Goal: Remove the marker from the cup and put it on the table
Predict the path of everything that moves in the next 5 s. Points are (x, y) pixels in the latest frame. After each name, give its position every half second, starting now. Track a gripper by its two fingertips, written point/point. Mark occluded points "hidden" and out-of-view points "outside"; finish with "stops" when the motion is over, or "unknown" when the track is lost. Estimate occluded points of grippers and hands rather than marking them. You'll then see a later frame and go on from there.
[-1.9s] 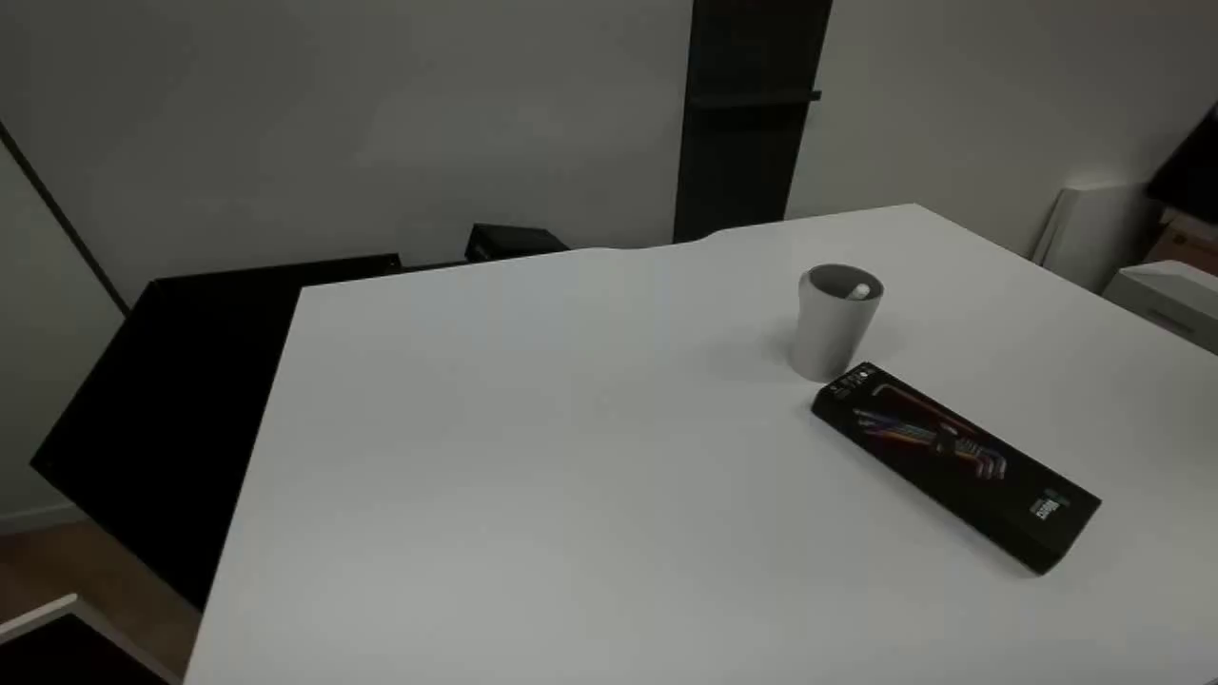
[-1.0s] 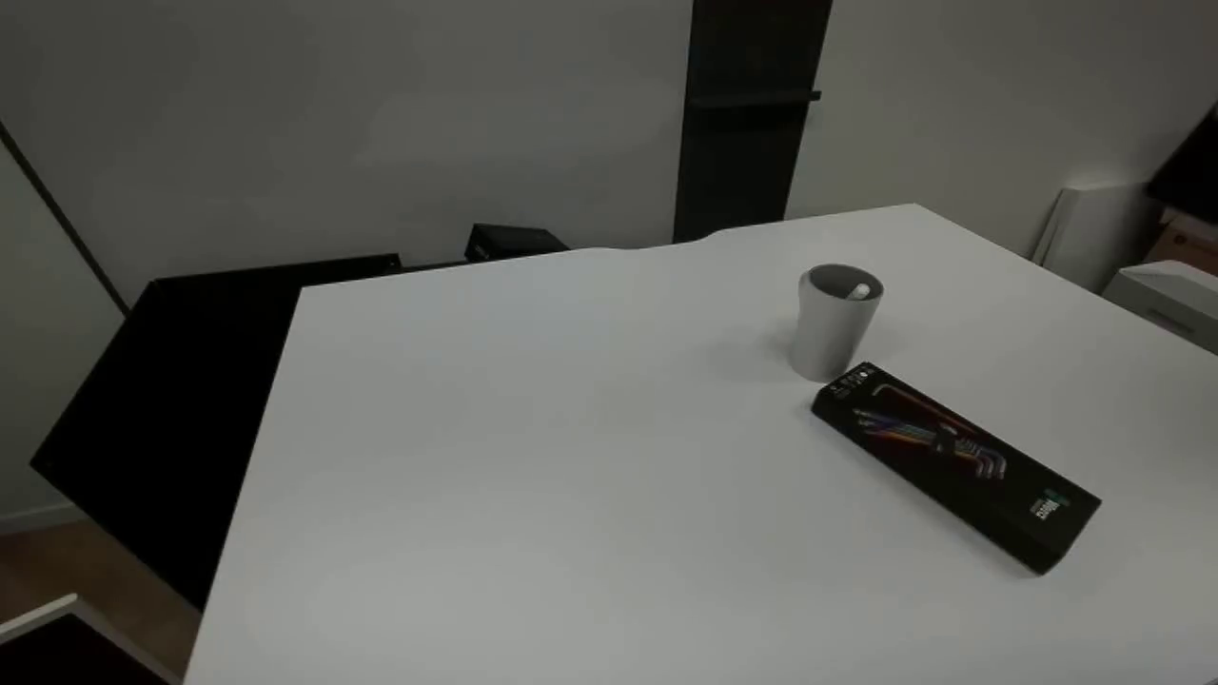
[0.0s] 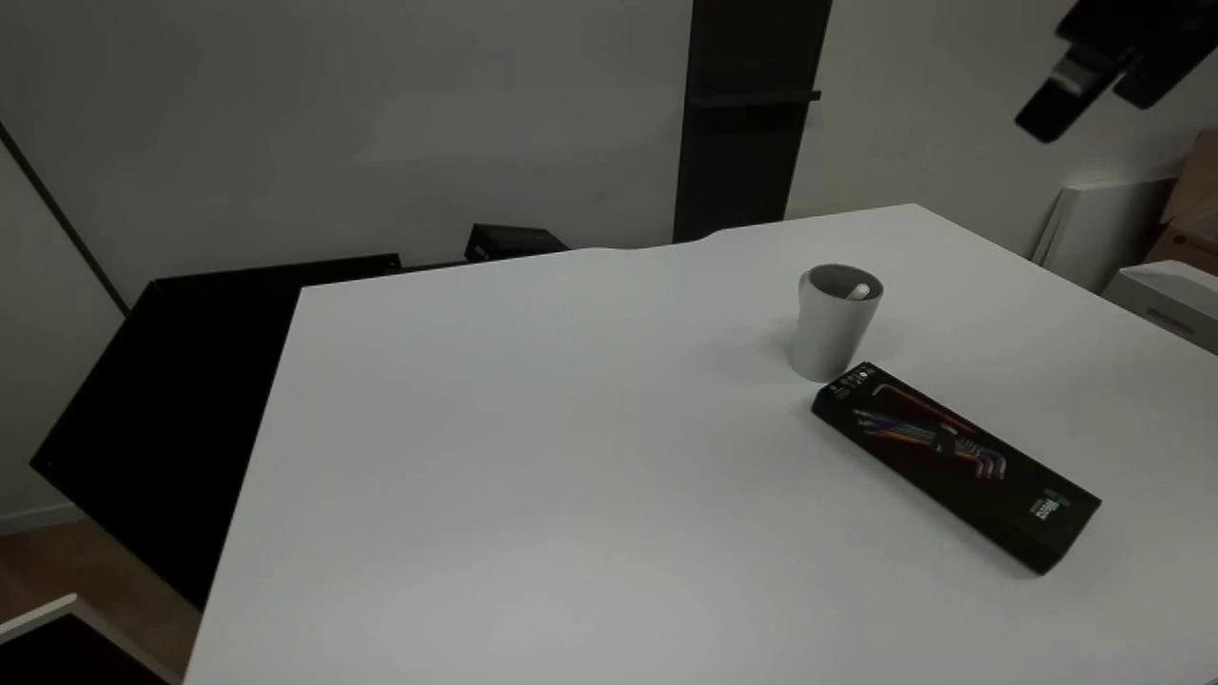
gripper: (1130, 92)/(1039, 123) (1036, 71)/(956, 93) (1014, 96)/(939, 122) (1013, 91)/(938, 117) (1000, 95)/(925, 120) (978, 169)/(909, 195) (933, 201)/(870, 228) (908, 238)/(849, 264) (912, 256)/(854, 281) (904, 272)/(847, 298) (899, 276)/(842, 303)

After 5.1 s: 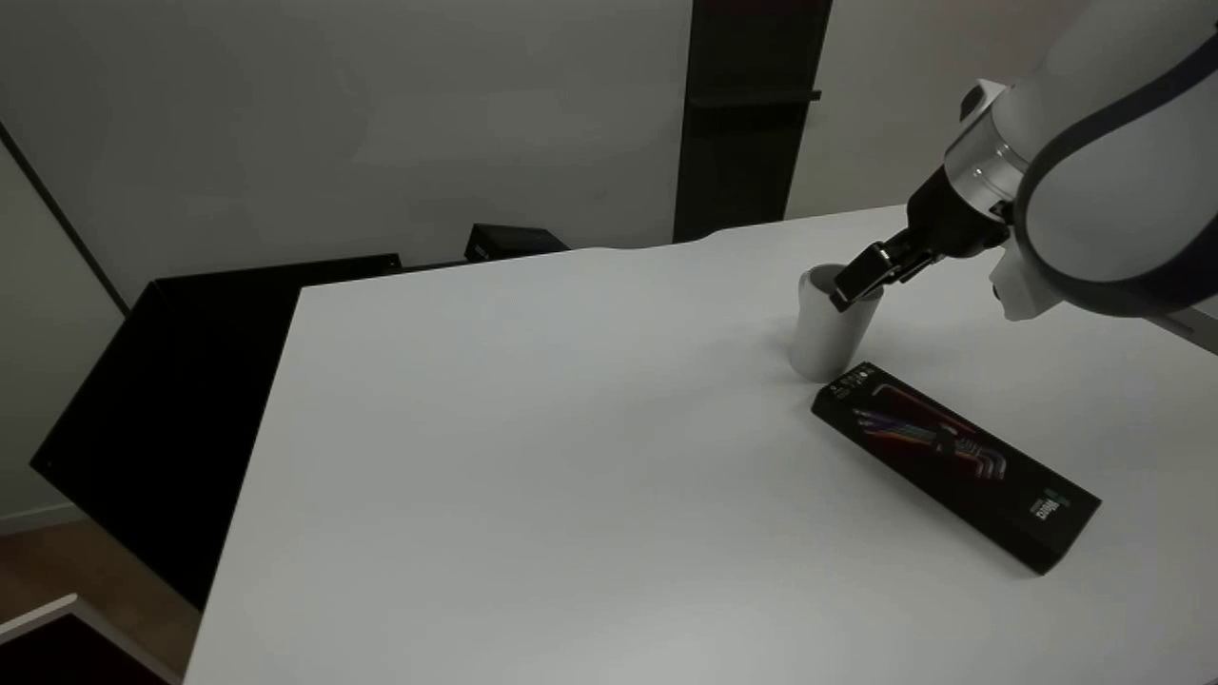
white marker with black cap: (837, 325) (837, 325) (838, 323) (843, 308) (848, 292) (838, 263) (810, 219) (766, 218) (729, 256) (717, 286) (714, 309)
gripper: (897, 274)/(840, 301) (887, 266)/(835, 292) (872, 276)/(845, 289) (886, 275)/(869, 282) (881, 260)/(864, 267) (861, 204)/(843, 210) (842, 139)/(823, 147) (778, 150)/(759, 158) (738, 200)/(719, 209) (724, 245)/(707, 254) (718, 279)/(702, 287)

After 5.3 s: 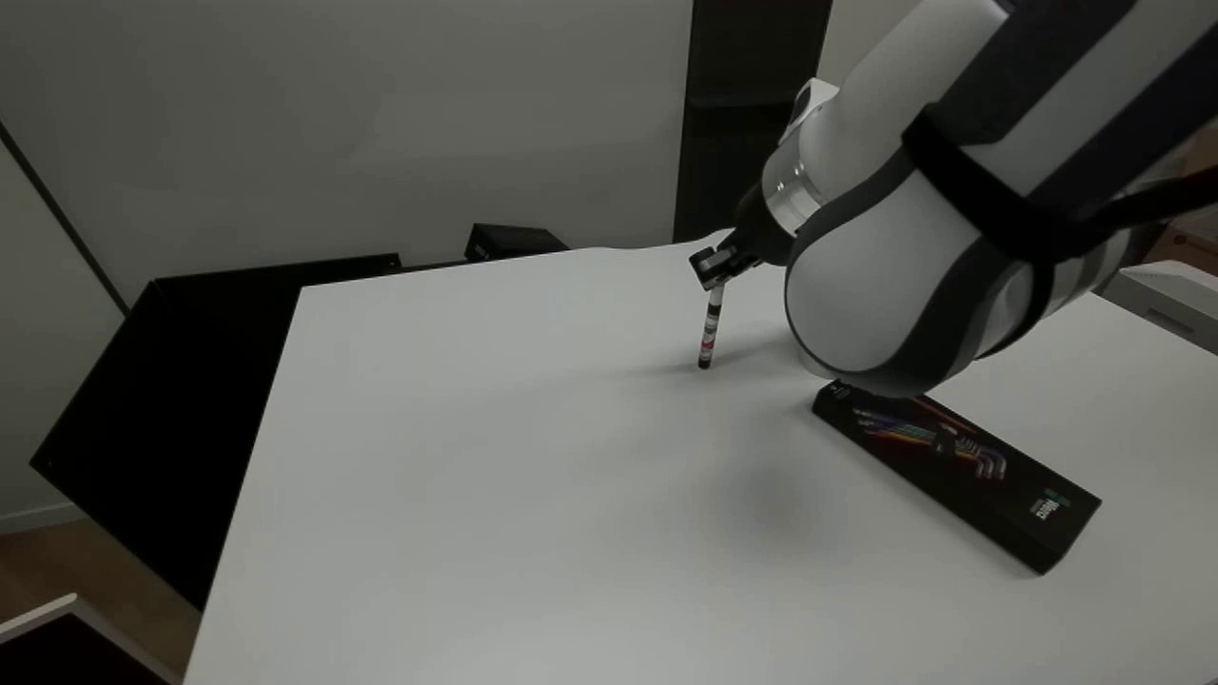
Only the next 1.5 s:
white marker with black cap: (712, 322) (737, 371) (756, 409) (757, 413)
gripper: (719, 274)/(702, 282) (732, 272)/(714, 279) (778, 349)/(737, 370) (816, 372)/(757, 402)

